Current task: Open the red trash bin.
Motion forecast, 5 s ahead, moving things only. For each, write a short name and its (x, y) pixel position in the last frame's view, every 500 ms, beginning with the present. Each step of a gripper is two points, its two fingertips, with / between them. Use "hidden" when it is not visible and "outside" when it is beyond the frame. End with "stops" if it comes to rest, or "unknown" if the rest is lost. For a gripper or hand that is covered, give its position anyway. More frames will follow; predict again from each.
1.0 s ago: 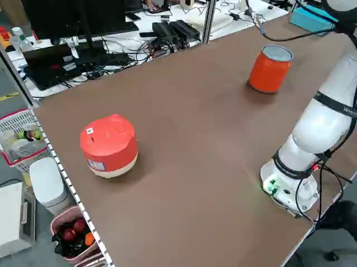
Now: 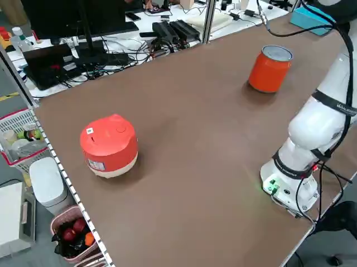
black robot gripper: outside (251, 22)/(255, 25) (255, 32)/(259, 34) (260, 44)/(263, 45) (263, 52)/(266, 53) (263, 53)/(266, 55) (263, 54)/(267, 56) (263, 54)/(267, 56) (263, 54)/(267, 56) (258, 44)/(262, 46) (245, 34)/(248, 36)

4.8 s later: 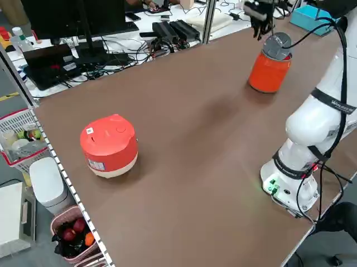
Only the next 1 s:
black robot gripper: (255, 37)/(259, 40) (229, 28)/(233, 31) (204, 20)/(206, 21)

